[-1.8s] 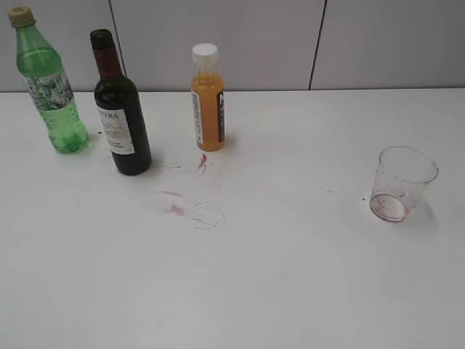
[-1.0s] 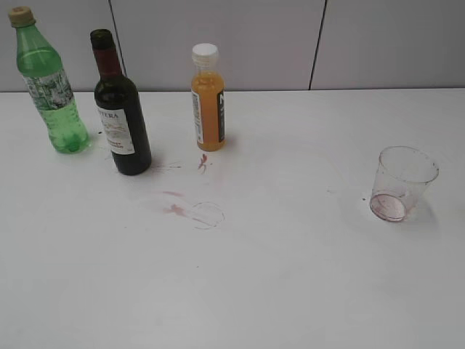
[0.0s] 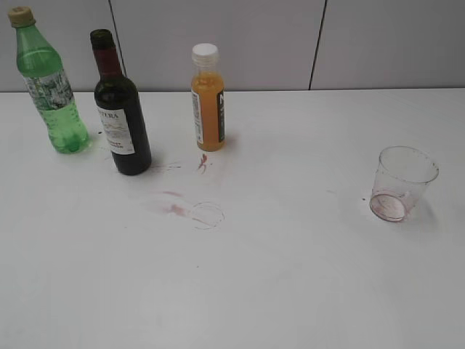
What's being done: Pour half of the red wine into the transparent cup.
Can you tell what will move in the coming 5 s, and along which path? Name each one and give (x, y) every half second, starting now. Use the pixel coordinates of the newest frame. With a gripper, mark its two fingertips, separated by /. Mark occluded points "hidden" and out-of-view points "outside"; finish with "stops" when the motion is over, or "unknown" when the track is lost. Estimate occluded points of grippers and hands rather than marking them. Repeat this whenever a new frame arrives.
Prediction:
robot's right gripper: outside outside outside outside (432, 162)/outside (417, 193)/outside (400, 209)/(449, 205) (389, 212)/(436, 207) (381, 207)/(427, 205) (372, 207)/(415, 207) (367, 202)/(409, 202)

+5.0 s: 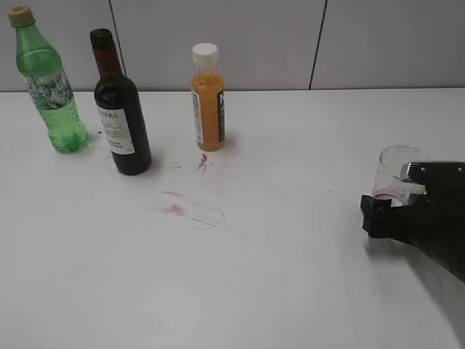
transparent cup: (401, 184) (401, 184) (401, 184) (401, 183) (400, 182) (360, 175) (298, 163) (261, 161) (223, 156) (209, 160) (210, 165)
robot's right gripper: (367, 202)/(409, 202) (364, 195)/(404, 195) (364, 194)/(402, 194) (367, 193)/(400, 193) (368, 194)/(400, 193) (341, 185)/(371, 177) (263, 188)/(277, 161) (233, 194)/(240, 166) (200, 189)/(207, 163) (187, 191)/(193, 166) (188, 195)/(195, 169)

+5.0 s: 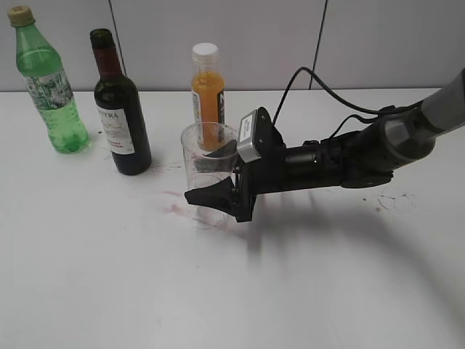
transparent cup: (210, 164) (207, 176) (204, 186) (202, 188) stops
robot's right gripper: (188, 194)/(195, 169) (184, 202)/(190, 176) (187, 221)/(191, 194) (185, 221)/(188, 193) (200, 223)/(205, 189) (259, 196)/(268, 166) (352, 113)/(388, 101) (421, 97)/outside (463, 46)/outside outside outside

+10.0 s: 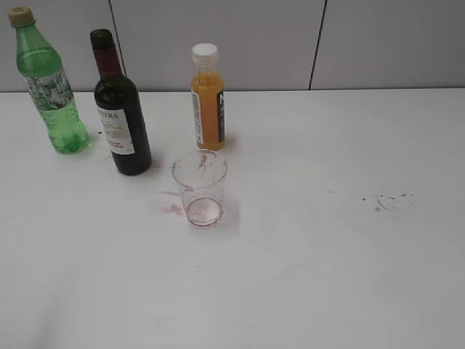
red wine bottle: (121, 106) (121, 106) (121, 106) (121, 106) (121, 106) (121, 106) (120, 103) (120, 101) (100, 94) (65, 82) (71, 95)
robot's left gripper: outside outside outside/(18, 80) (54, 113)/(99, 128) (88, 110)/(128, 123) (108, 111)/(144, 124) (122, 105)/(156, 117) (126, 105)/(154, 115) (107, 99)/(137, 109) (60, 84)/(100, 91) (51, 94)/(97, 107)

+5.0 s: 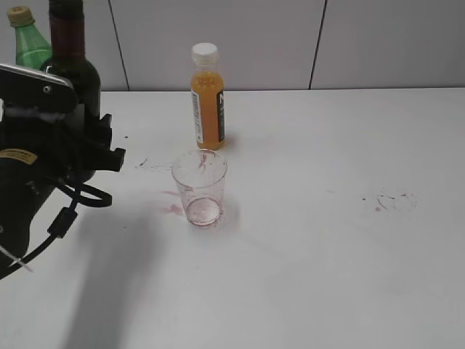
red wine bottle: (71, 96) (74, 101) (76, 107) (79, 121) (84, 134) (88, 136) (88, 136) (86, 137) (88, 133) (92, 122) (90, 121)
robot's left gripper: (52, 94)/(98, 107) (46, 84)/(90, 108) (41, 84)/(79, 115) (42, 89)/(72, 124) (64, 98)/(84, 133) (69, 100)/(83, 136) (63, 98)/(73, 134) (68, 96)/(75, 133) (69, 94)/(75, 131) (73, 81)/(78, 119) (70, 81)/(76, 118)

